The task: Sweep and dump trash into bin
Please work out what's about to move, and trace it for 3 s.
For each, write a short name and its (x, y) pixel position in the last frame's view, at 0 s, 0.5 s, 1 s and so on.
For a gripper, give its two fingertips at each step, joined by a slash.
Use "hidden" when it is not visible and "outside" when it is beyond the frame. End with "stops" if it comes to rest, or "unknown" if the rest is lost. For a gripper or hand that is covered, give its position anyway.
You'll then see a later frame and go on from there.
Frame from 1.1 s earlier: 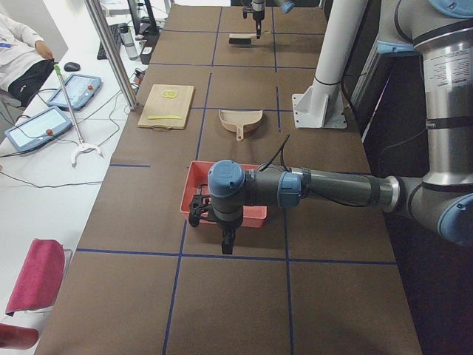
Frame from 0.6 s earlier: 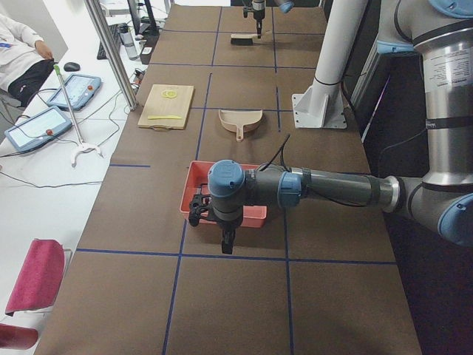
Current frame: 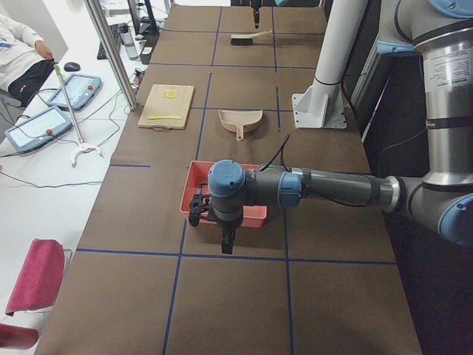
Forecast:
robot's right gripper: (255, 16)/(253, 10) (250, 1)/outside stops

